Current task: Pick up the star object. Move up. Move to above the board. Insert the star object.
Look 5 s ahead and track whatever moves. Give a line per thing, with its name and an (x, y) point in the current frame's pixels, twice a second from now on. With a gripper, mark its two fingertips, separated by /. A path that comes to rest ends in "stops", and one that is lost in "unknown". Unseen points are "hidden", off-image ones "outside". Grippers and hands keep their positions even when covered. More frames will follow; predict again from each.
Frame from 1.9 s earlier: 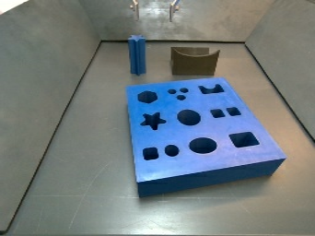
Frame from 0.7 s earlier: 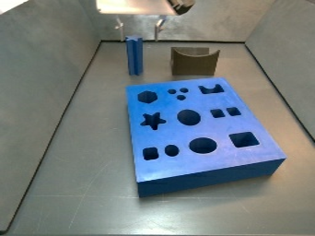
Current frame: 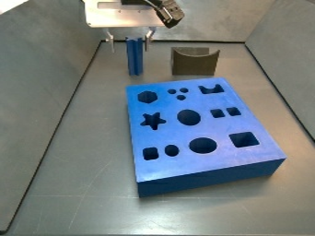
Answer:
blue star peg: (134, 56) (127, 56) (127, 58) (126, 58) (128, 51) (133, 34) (139, 14) hidden hidden hidden hidden
gripper: (146, 51)/(117, 52) (136, 56)/(122, 56) (135, 58)/(122, 58) (134, 57)/(121, 57) (134, 53)/(121, 53) (143, 33)/(128, 35) (149, 12)/(131, 15) outside outside outside outside

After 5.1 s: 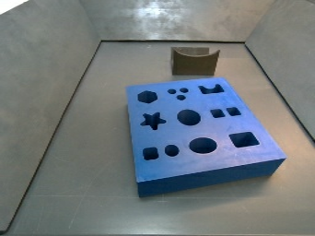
blue star peg: hidden (153, 1) (162, 21) (177, 48) (176, 67) (168, 80) (158, 88) (155, 91) (156, 96) (153, 99) (153, 105)
gripper: outside outside (182, 14)/(152, 10) (194, 55)/(167, 50) (192, 70)/(167, 66) (184, 82)/(160, 80) (173, 88)/(150, 87) (169, 92)/(146, 91) (169, 97)/(147, 96) (167, 99)/(145, 98) (167, 110)/(145, 109)

